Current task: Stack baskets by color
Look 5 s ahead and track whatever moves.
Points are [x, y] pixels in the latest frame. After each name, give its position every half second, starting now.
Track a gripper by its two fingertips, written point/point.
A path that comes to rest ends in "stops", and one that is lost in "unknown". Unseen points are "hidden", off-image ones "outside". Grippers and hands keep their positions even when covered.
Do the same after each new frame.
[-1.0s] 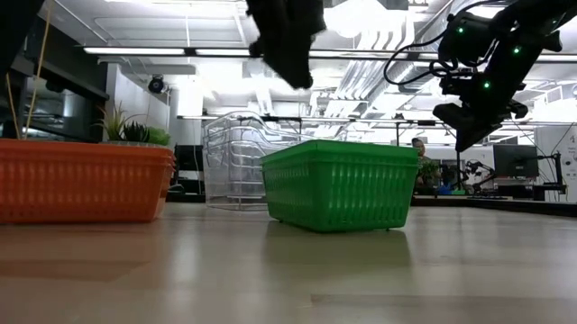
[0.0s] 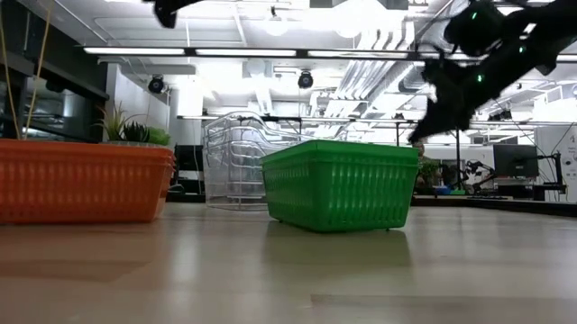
robot's left gripper: outside [175, 32]/[175, 31] [148, 41]/[148, 41] [139, 62]/[139, 62] stops
robot's right gripper: [408, 141]/[408, 141] [391, 75]/[391, 75] [391, 75]/[391, 75] [392, 77]/[392, 77] [393, 75]/[393, 75] [396, 66]/[396, 66] [419, 36]/[419, 36] [422, 32]/[422, 32] [422, 43]/[422, 43] [435, 73]/[435, 73] [449, 83]/[449, 83]

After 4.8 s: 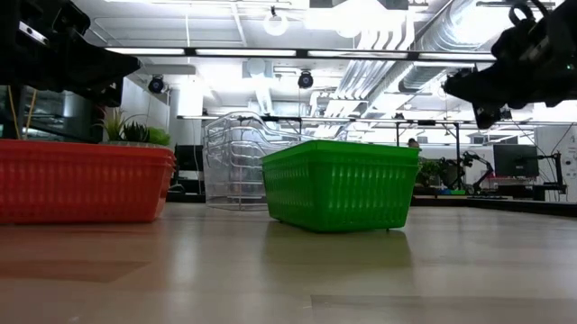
robot's right gripper: [444, 87]/[444, 87] [447, 90]/[447, 90] [446, 98]/[446, 98] [448, 91]/[448, 91] [450, 77]/[450, 77] stops

